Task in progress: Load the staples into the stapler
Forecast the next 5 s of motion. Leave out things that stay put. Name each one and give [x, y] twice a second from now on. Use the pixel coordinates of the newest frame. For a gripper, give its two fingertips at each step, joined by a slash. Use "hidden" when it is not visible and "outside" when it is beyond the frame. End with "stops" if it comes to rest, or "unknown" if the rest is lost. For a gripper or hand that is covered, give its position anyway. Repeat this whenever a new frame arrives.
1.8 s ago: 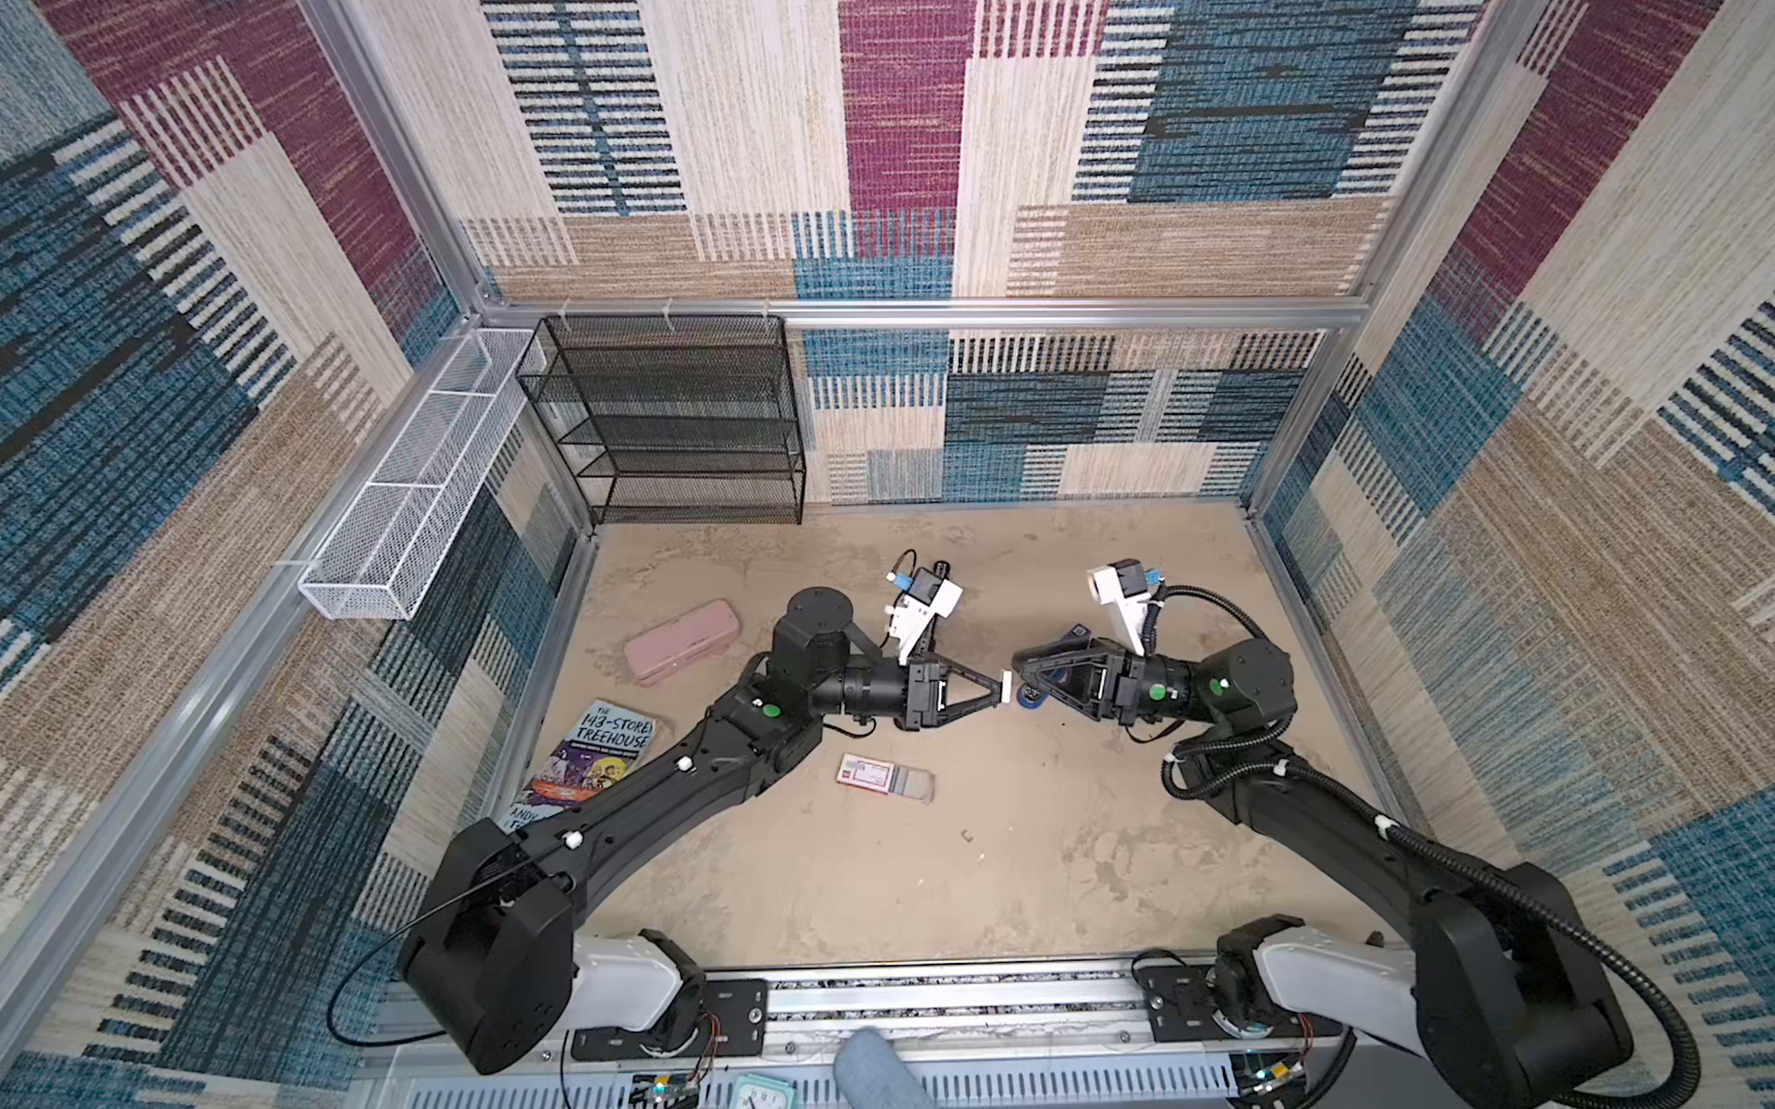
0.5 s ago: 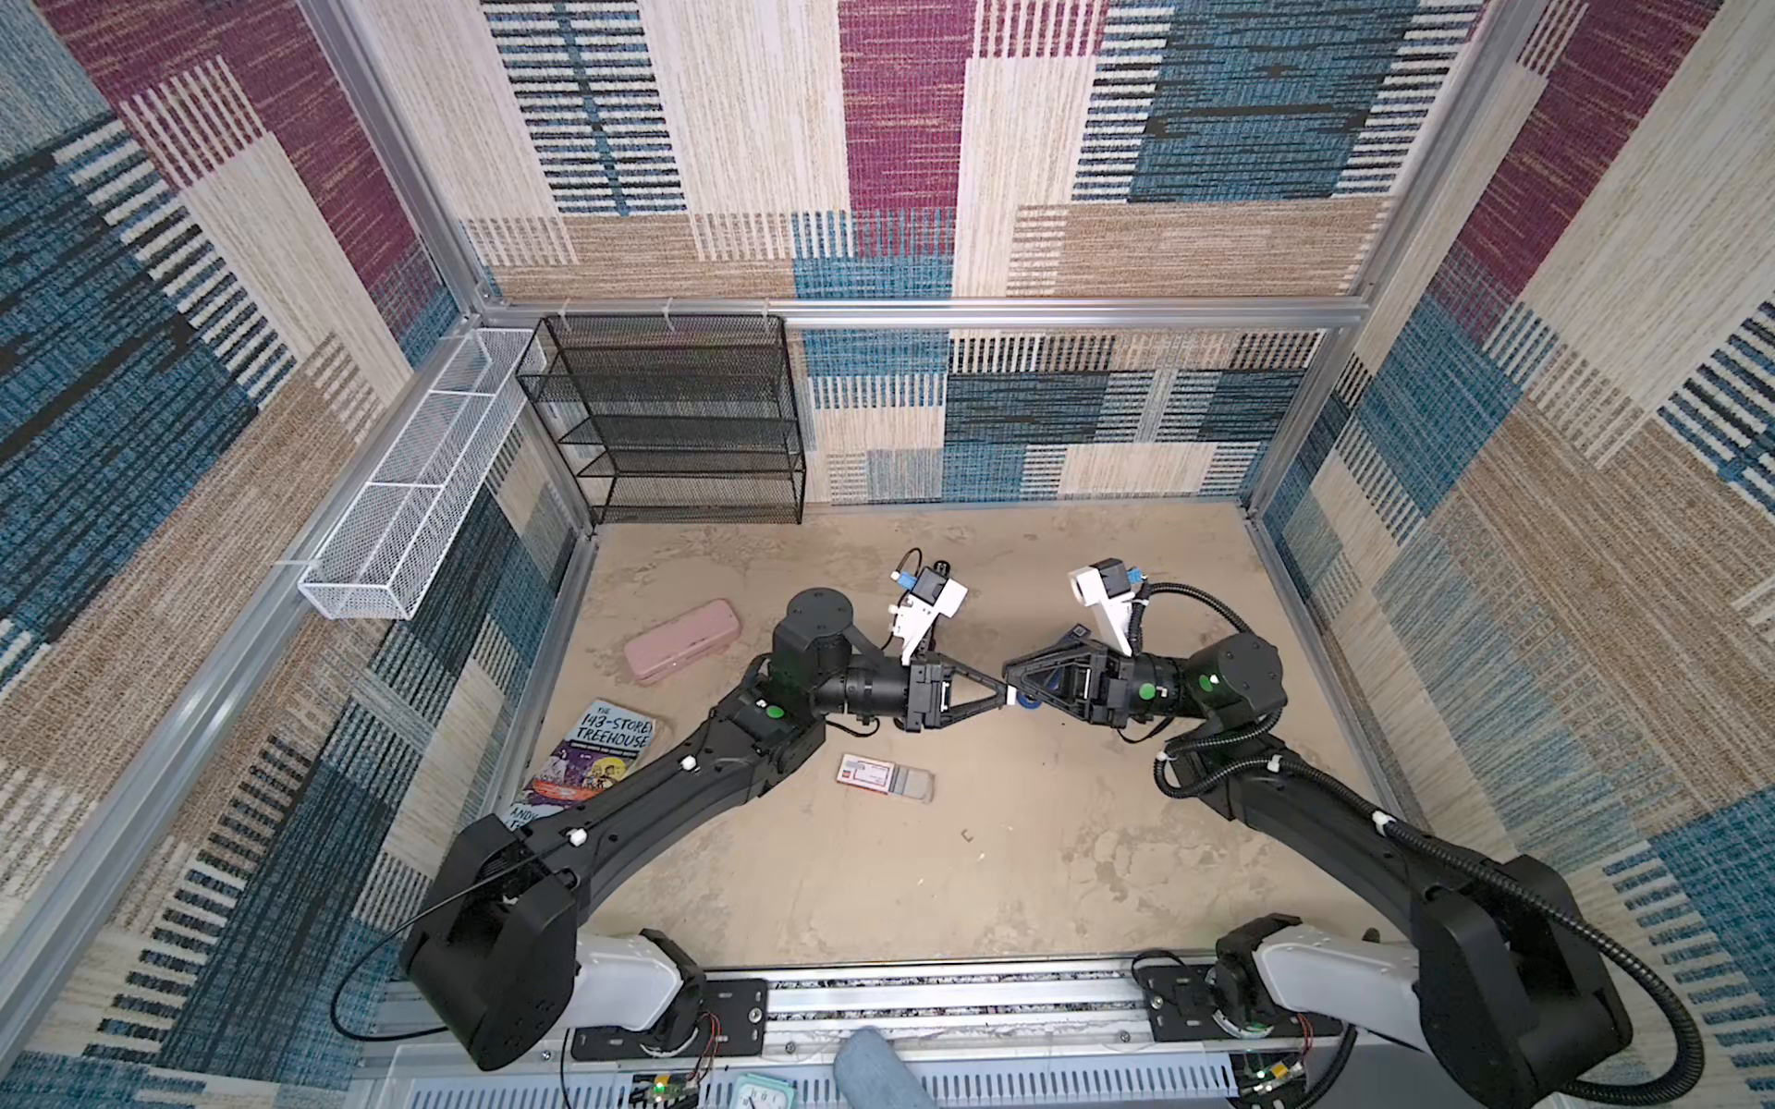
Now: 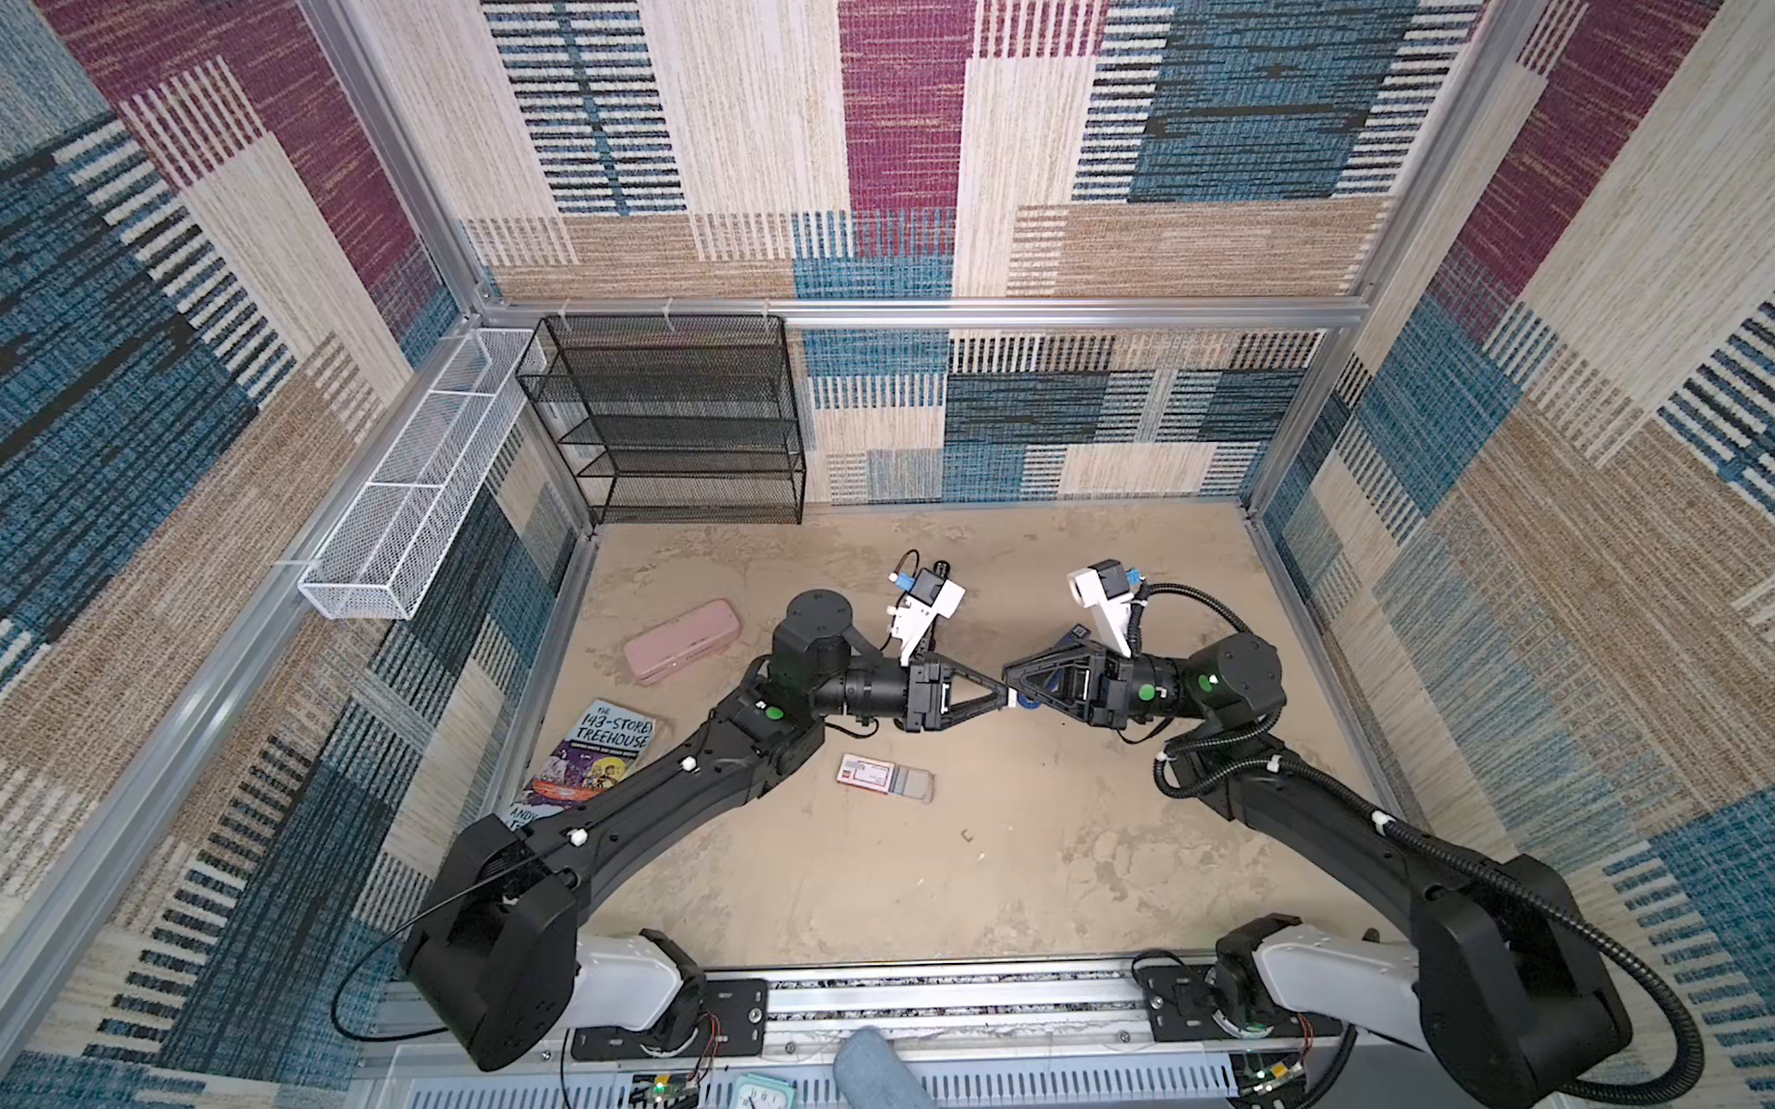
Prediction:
staple strip: [1009, 693] [1018, 679] [1013, 673] [1008, 667] [973, 619] hidden hidden hidden hidden hidden hidden
robot's left gripper: [1006, 692]/[1010, 695] [962, 691]/[971, 693] [866, 680]/[890, 676] [900, 698]/[919, 696] [891, 731]/[911, 729] [840, 741]/[863, 737] [860, 741]/[882, 737] stops
robot's right gripper: [1008, 676]/[1004, 673] [1016, 664]/[1013, 660] [1017, 670]/[1015, 667] [1009, 657]/[1008, 655] [978, 603]/[982, 603] [939, 610]/[949, 610] [940, 627]/[949, 627] stops

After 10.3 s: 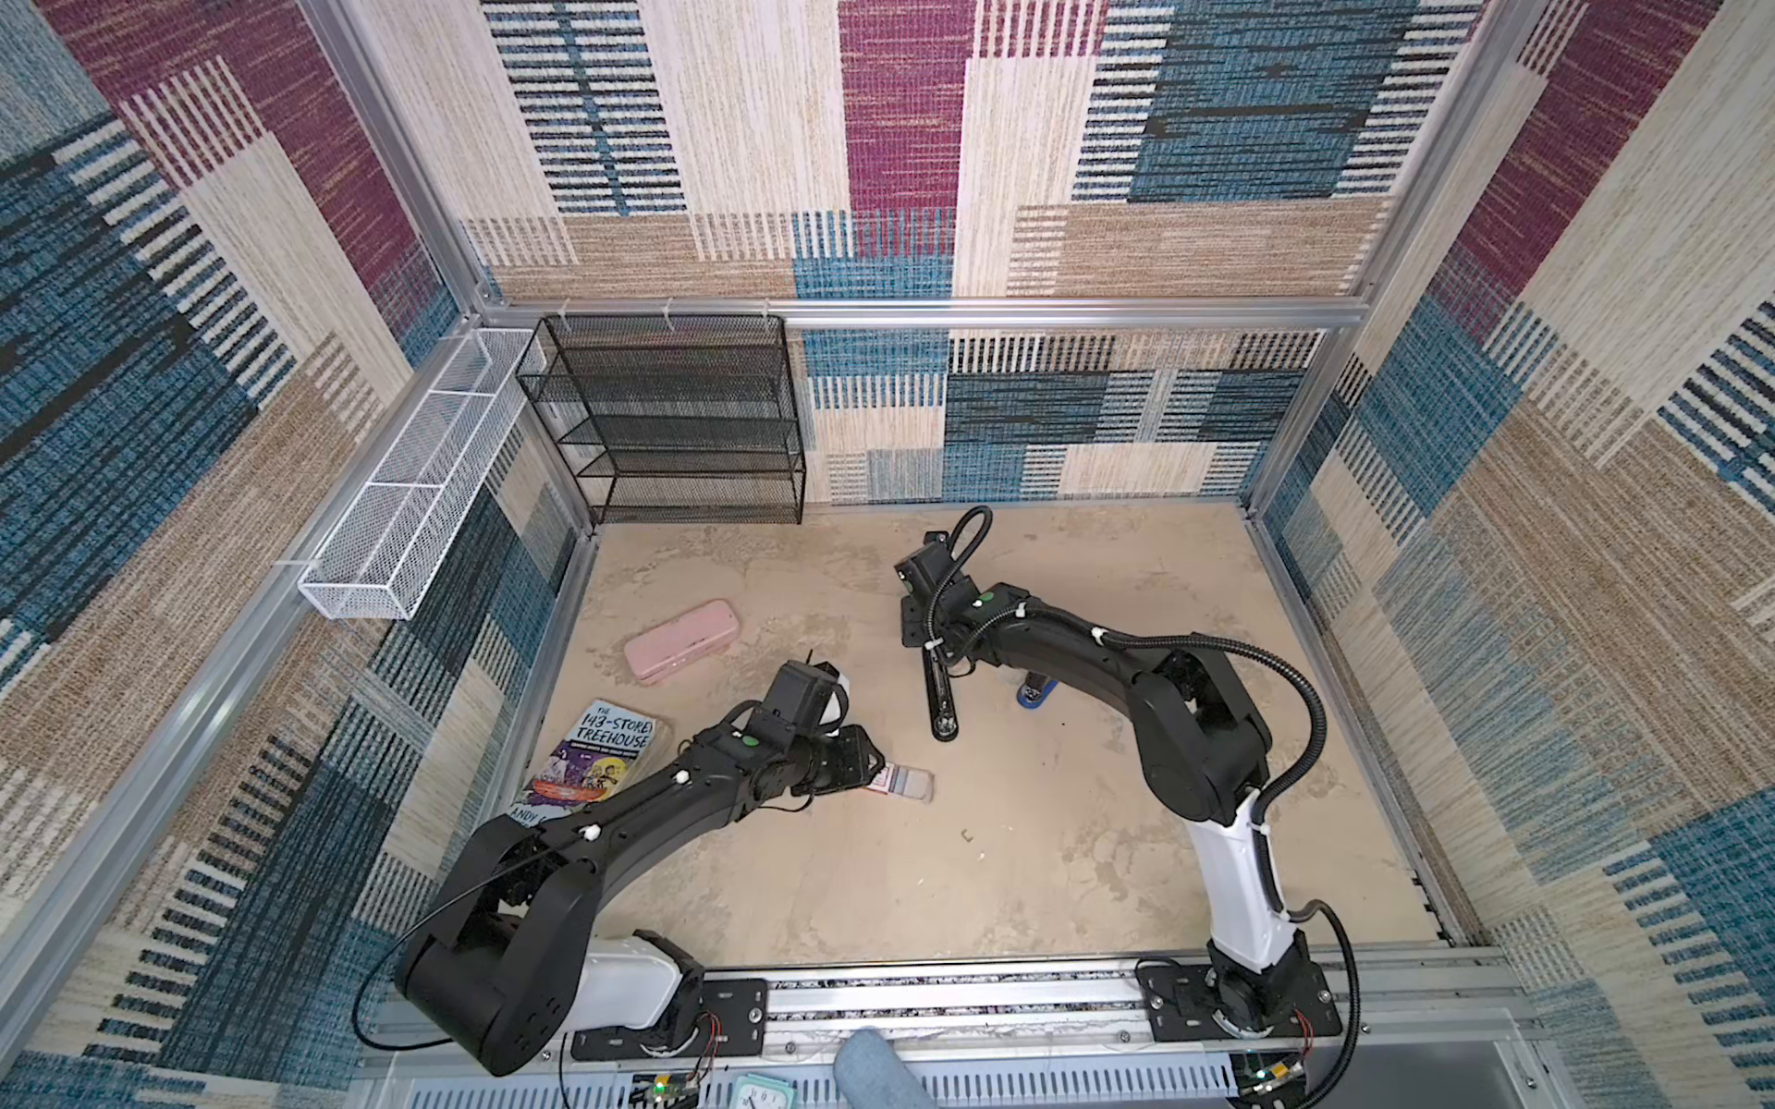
robot's left gripper: [863, 768]/[883, 763] [862, 766]/[882, 761] [862, 768]/[882, 764] [862, 770]/[882, 765] [862, 771]/[882, 766] [882, 740]/[904, 735] [945, 734]/[970, 733] [899, 737]/[921, 740] [831, 716]/[860, 720] [905, 629]/[941, 637] [933, 643]/[959, 657]
robot's right gripper: [912, 617]/[941, 615] [902, 623]/[930, 620] [910, 647]/[932, 644] [913, 662]/[936, 660] [916, 706]/[940, 703] [944, 680]/[983, 679] [1019, 700]/[1061, 708] [1003, 707]/[1042, 715] [983, 685]/[1023, 692] [998, 646]/[1040, 654] [1010, 654]/[1050, 663]

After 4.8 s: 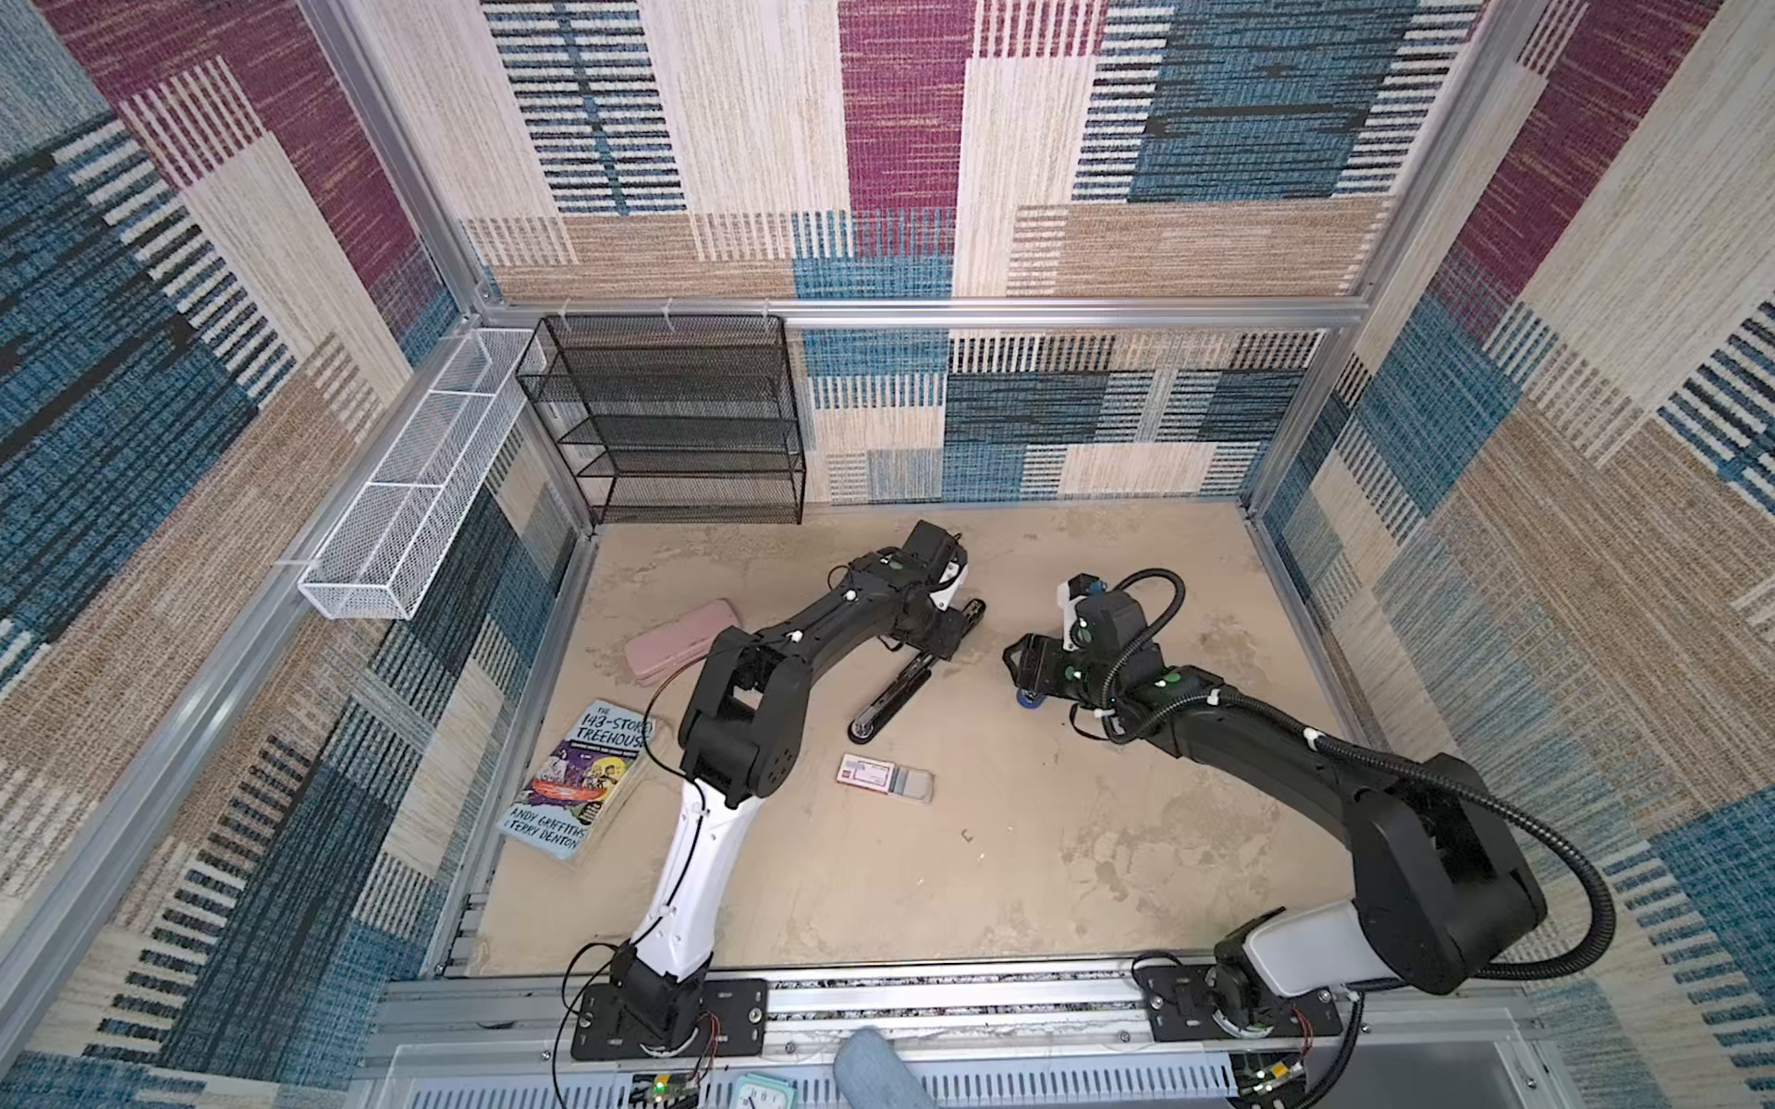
robot's left gripper: [926, 633]/[958, 646] [939, 651]/[948, 657] [921, 653]/[933, 661] [923, 644]/[936, 652] [924, 645]/[942, 656] [872, 669]/[897, 684] [826, 738]/[858, 750] [848, 741]/[867, 749] [859, 742]/[873, 748] stops
robot's right gripper: [1007, 654]/[1048, 662] [1008, 621]/[1044, 634] [981, 581]/[1004, 602] [946, 593]/[960, 613] [944, 602]/[950, 612] [943, 599]/[951, 611] [940, 592]/[947, 605] [939, 591]/[945, 603] [939, 591]/[945, 603] [931, 583]/[939, 594] [906, 579]/[915, 587]

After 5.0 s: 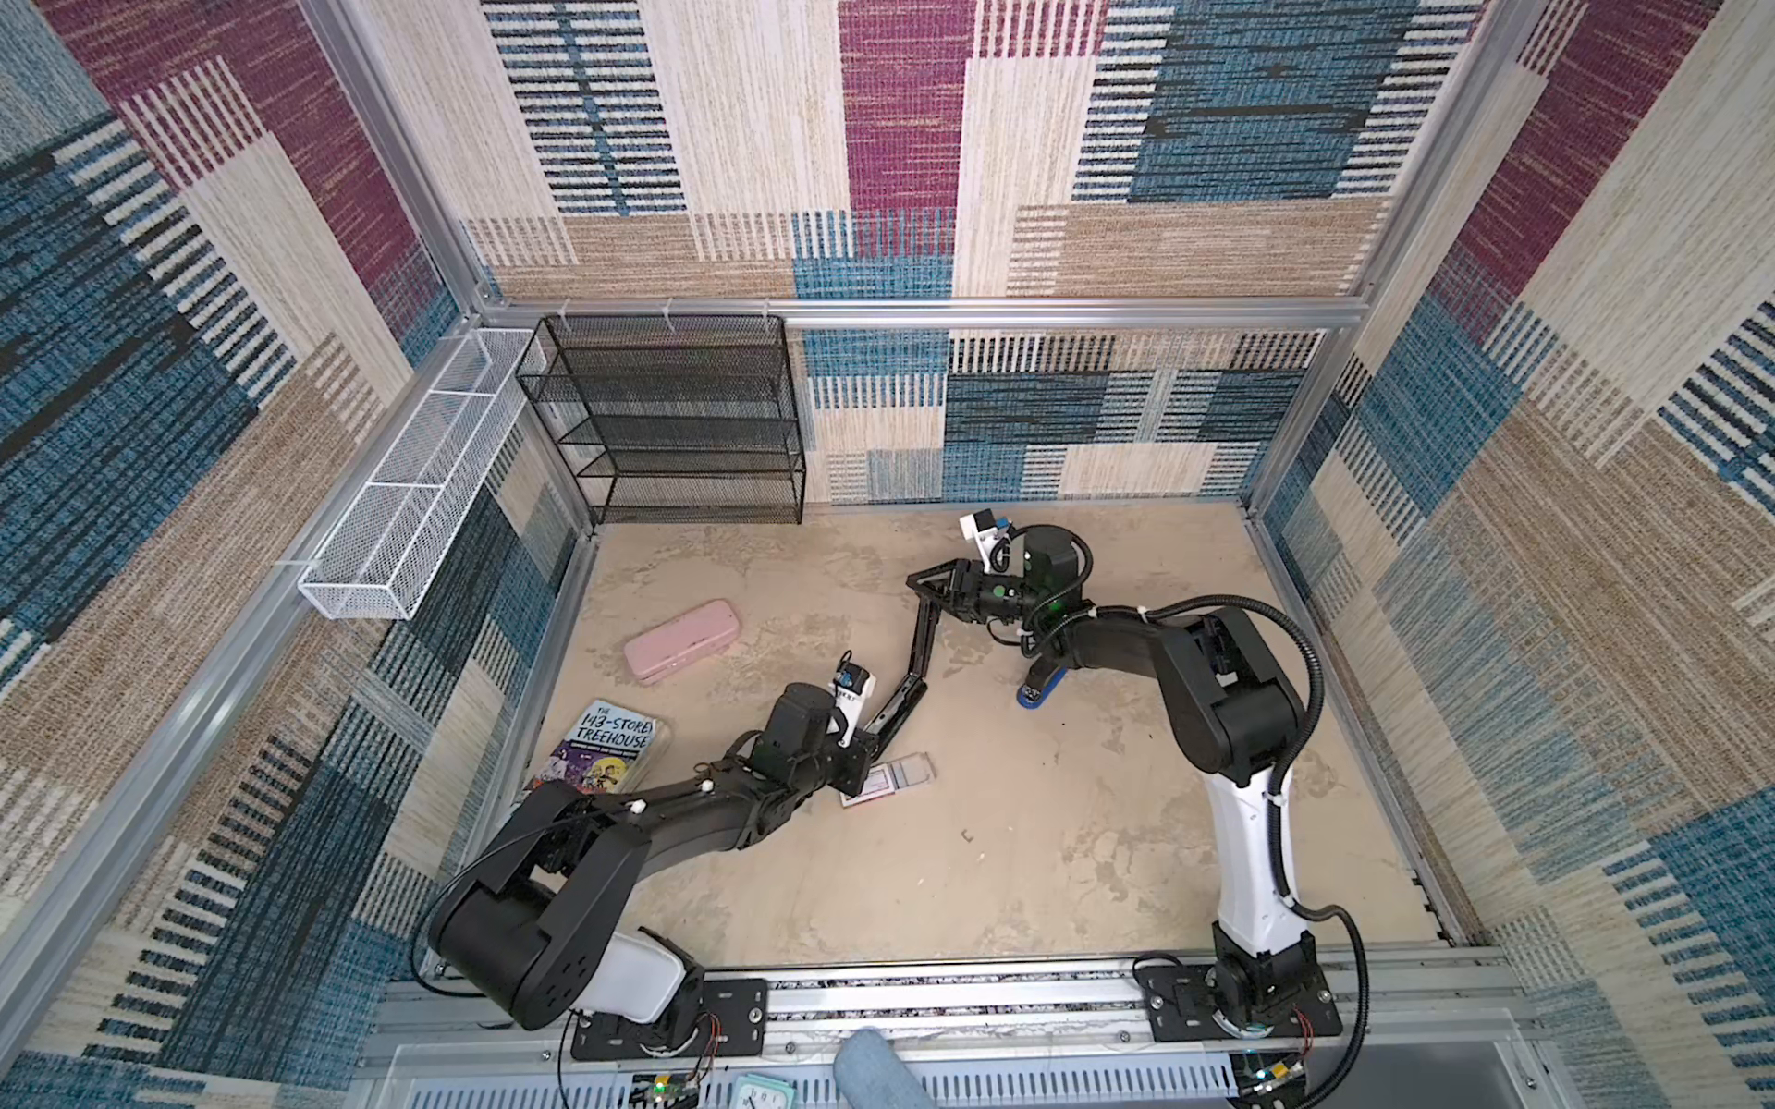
robot's left gripper: [866, 736]/[874, 740] [867, 729]/[876, 734] [870, 719]/[879, 724] [872, 705]/[881, 709] [874, 693]/[884, 697] [876, 683]/[886, 687] [872, 680]/[882, 684] [863, 693]/[872, 696] [897, 685]/[906, 688] [884, 700]/[905, 709] [884, 649]/[914, 659]
robot's right gripper: [908, 580]/[917, 589] [893, 593]/[905, 597] [882, 604]/[897, 605] [876, 612]/[892, 610] [871, 618]/[889, 615] [864, 624]/[884, 619] [857, 637]/[878, 633] [907, 628]/[931, 630] [958, 646]/[984, 651] [966, 642]/[992, 647] [977, 635]/[1004, 639]

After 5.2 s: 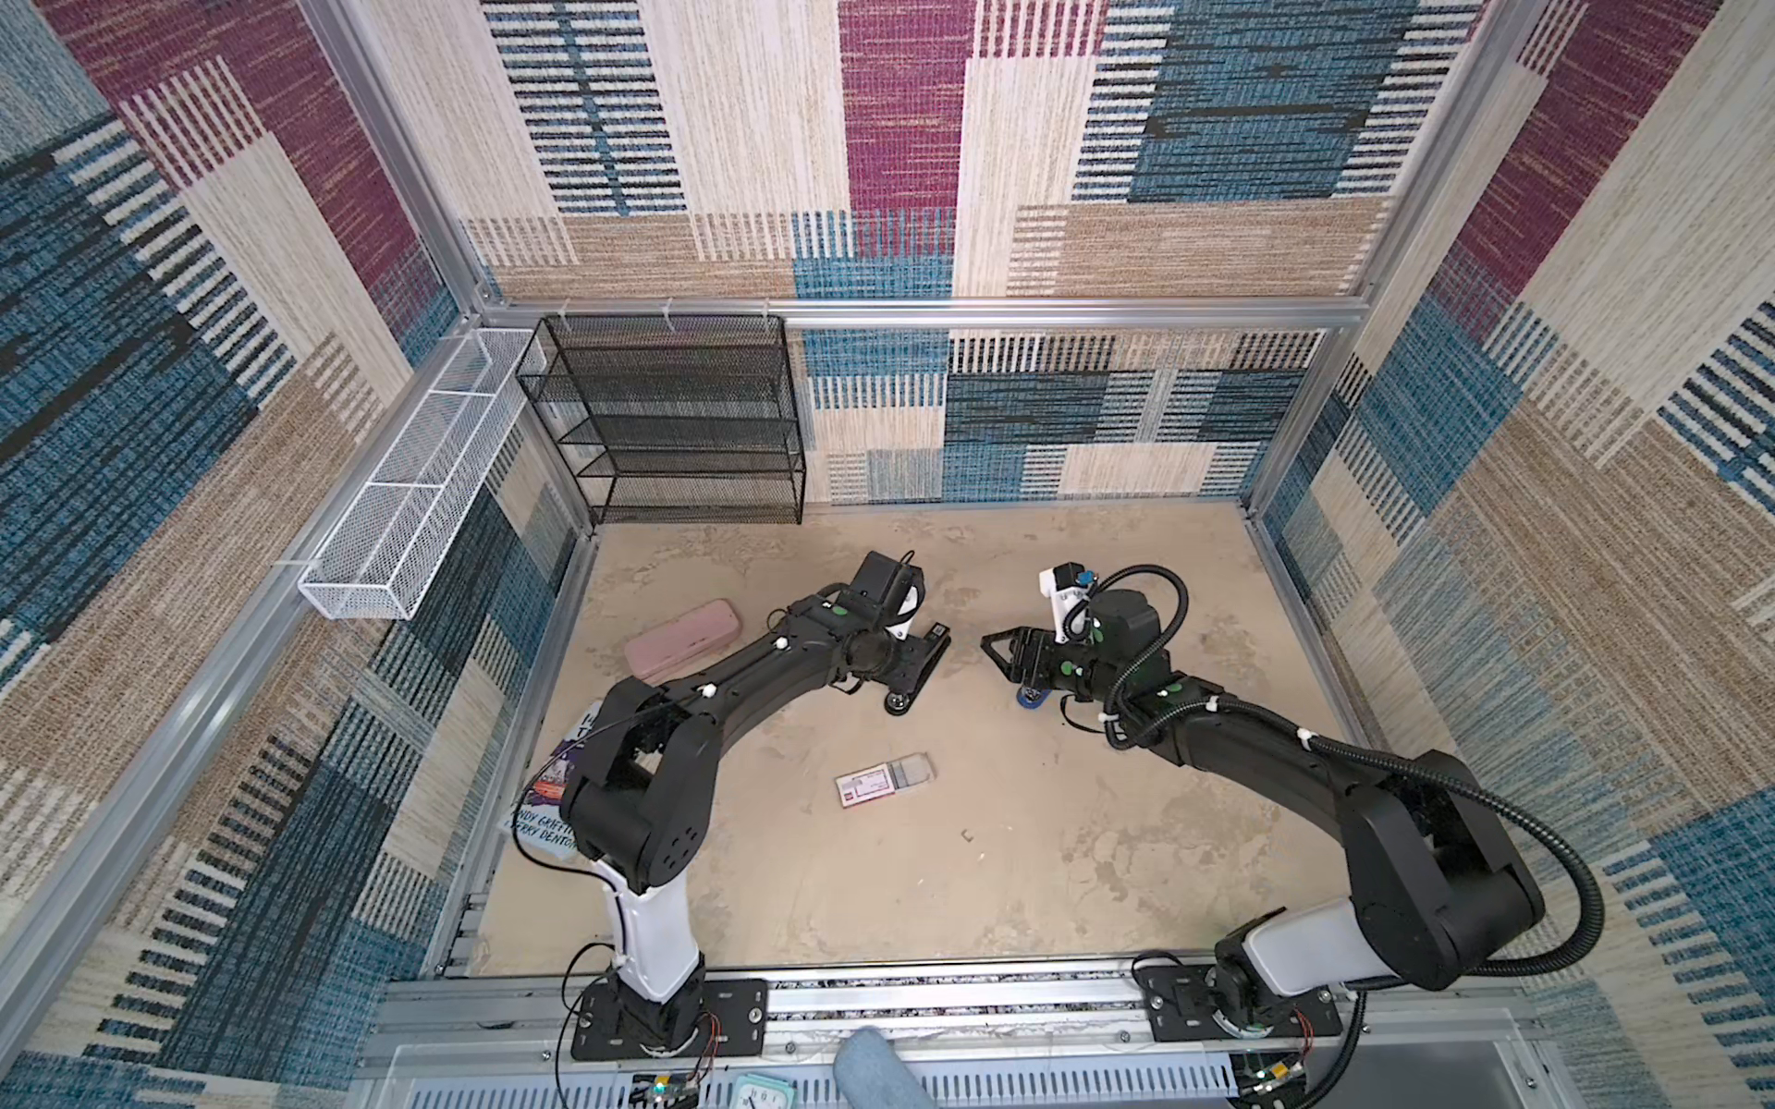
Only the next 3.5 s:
robot's left gripper: [889, 658]/[919, 668] [897, 681]/[911, 685] [900, 682]/[917, 688] [902, 664]/[928, 672] [888, 662]/[917, 670] [823, 719]/[890, 727] [691, 713]/[767, 705] [635, 708]/[708, 693]
robot's right gripper: [983, 641]/[1010, 644] [990, 655]/[1018, 657] [990, 655]/[1018, 657] [996, 643]/[1025, 645] [1000, 648]/[1033, 650] [1002, 684]/[1054, 684] [1116, 631]/[1187, 651] [1189, 653]/[1265, 681]

